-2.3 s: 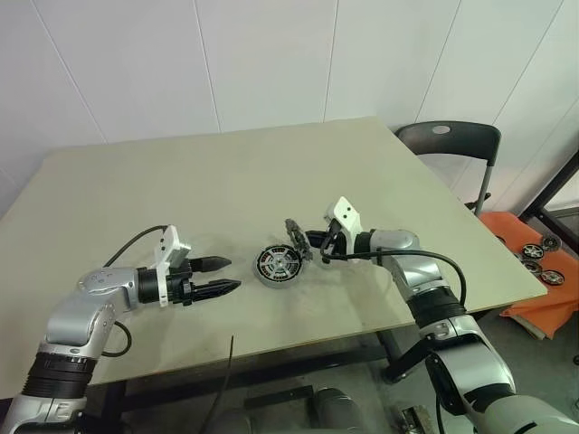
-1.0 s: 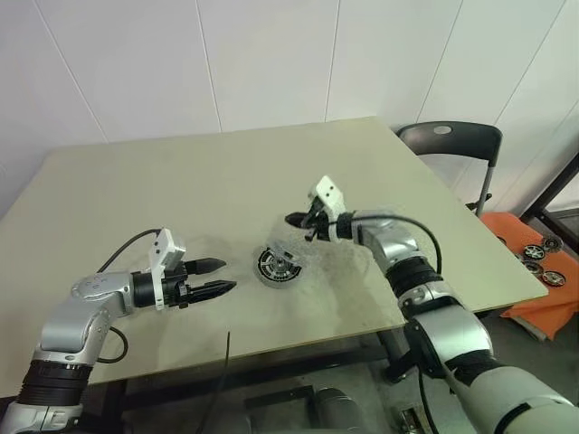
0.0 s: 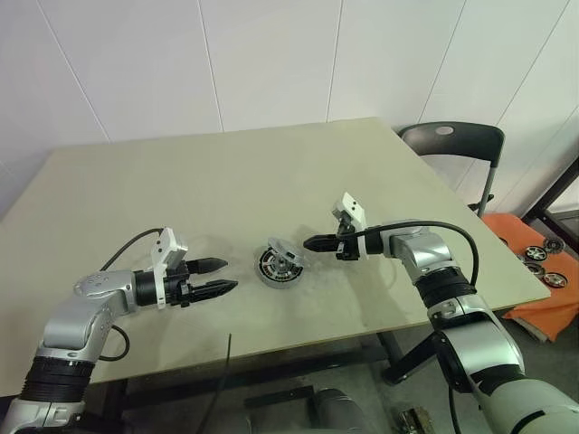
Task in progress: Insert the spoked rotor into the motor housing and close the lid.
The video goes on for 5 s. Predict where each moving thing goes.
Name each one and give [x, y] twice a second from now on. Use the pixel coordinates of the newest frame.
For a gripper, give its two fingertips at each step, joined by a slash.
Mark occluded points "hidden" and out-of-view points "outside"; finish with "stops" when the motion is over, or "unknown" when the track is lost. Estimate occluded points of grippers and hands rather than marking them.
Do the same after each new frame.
grey round lid: [288, 252] [284, 255] [279, 262] stops
right gripper: [303, 244]/[305, 242] [296, 253]/[298, 250] [284, 259]/[286, 257] [279, 259]/[281, 257] [276, 256]/[278, 254] [277, 245]/[279, 243] [277, 240]/[279, 233] [266, 260]/[269, 233] [263, 268]/[269, 235] [262, 271]/[270, 236] [262, 275]/[270, 242]

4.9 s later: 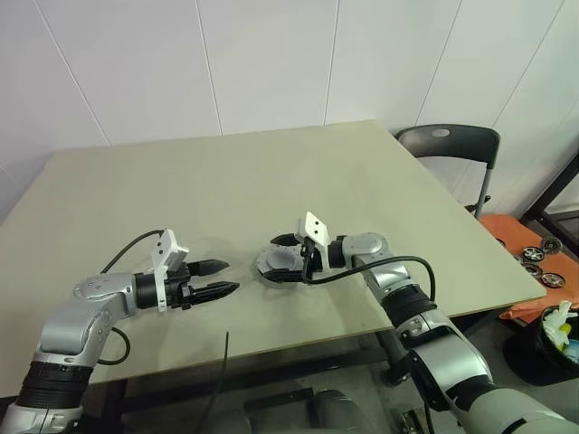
left gripper: [240, 285]/[229, 264] [239, 285]/[229, 264] [239, 285]/[229, 264] [240, 284]/[229, 264] [240, 284]/[229, 264] [240, 283]/[229, 263] [240, 283]/[230, 263] [240, 282]/[229, 262] [227, 288]/[216, 269] stops

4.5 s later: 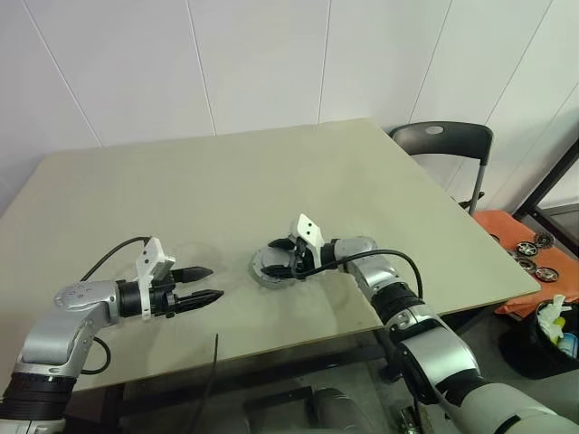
left gripper: [224, 292]/[214, 272] [226, 292]/[215, 272] [227, 291]/[216, 271] [228, 291]/[217, 270] [236, 281]/[223, 261] [243, 270]/[229, 251] [263, 271]/[250, 253] [275, 263]/[265, 252] [278, 256]/[274, 252] [283, 258]/[280, 256] [280, 262]/[277, 260]

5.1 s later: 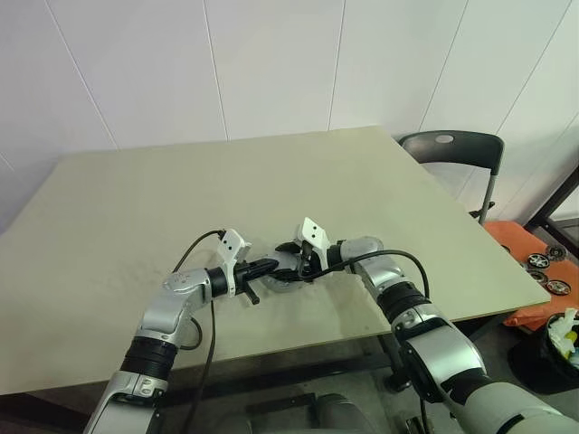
right gripper: [269, 274]/[275, 249] [269, 274]/[275, 249] [274, 278]/[280, 250] [280, 282]/[285, 252] [278, 277]/[288, 247] [294, 257]/[301, 232] [302, 242]/[312, 229] [298, 246]/[309, 233] [295, 256]/[305, 240] [316, 249]/[319, 250] [318, 287]/[323, 286]

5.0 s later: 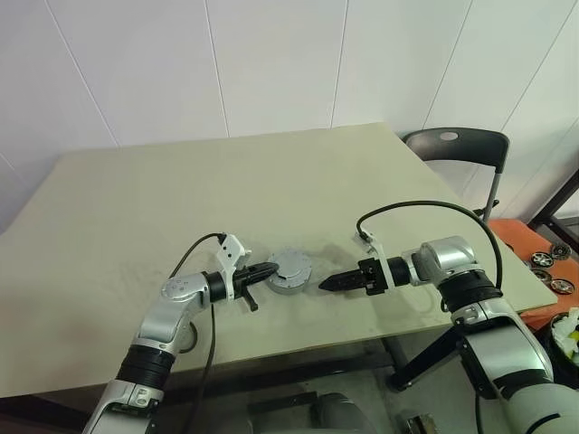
grey round lid: [289, 269] [288, 269] [279, 267] [276, 267] [276, 265] [277, 264] [275, 262] [273, 260] [271, 259] [269, 258] [271, 226]
grey motor housing: [289, 273] [288, 273] [279, 271] [276, 271] [276, 270] [276, 268] [275, 266] [273, 264] [271, 262] [269, 261] [271, 231]
left gripper: [279, 266]/[276, 265] [279, 266]/[276, 264] [276, 264]/[273, 262] [271, 264]/[269, 262] [260, 262]/[257, 260] [261, 262]/[258, 260] [259, 262]/[257, 260] [256, 257]/[253, 256] [250, 246]/[247, 244] [237, 226]/[233, 225] [223, 237]/[221, 238]
right gripper: [318, 287]/[323, 286] [297, 285]/[301, 286] [284, 278]/[289, 280] [280, 277]/[286, 279] [279, 274]/[284, 278] [278, 271]/[283, 275] [278, 262]/[282, 268] [277, 257]/[281, 265] [274, 253]/[279, 262] [273, 249]/[277, 260] [279, 218]/[280, 231]

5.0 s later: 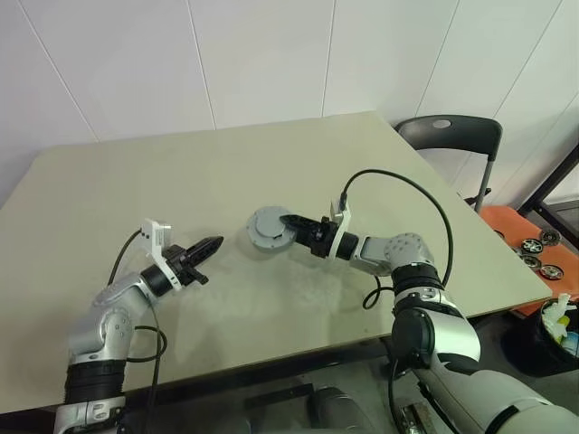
grey round lid: [271, 226] [258, 218] [257, 218] [258, 220] [259, 220] [259, 222] [259, 224] [260, 223] [262, 221] [246, 219] [197, 213]
grey motor housing: [271, 231] [258, 222] [257, 222] [258, 224] [259, 224] [259, 225] [259, 227] [260, 225] [262, 224] [247, 223] [198, 216]
left gripper: [223, 237]/[221, 238] [219, 228]/[217, 231] [219, 234]/[218, 238] [215, 220]/[214, 226] [236, 225]/[238, 237] [246, 220]/[245, 234] [256, 214]/[252, 230] [257, 211]/[254, 228] [258, 210]/[255, 226] [242, 208]/[239, 224] [192, 202]/[192, 217]
right gripper: [279, 218]/[280, 231] [266, 208]/[269, 224] [265, 208]/[268, 224] [265, 210]/[268, 225] [265, 210]/[268, 225] [265, 211]/[268, 226] [264, 212]/[268, 228] [263, 210]/[269, 227] [262, 208]/[270, 227] [258, 209]/[269, 228] [258, 212]/[268, 229]

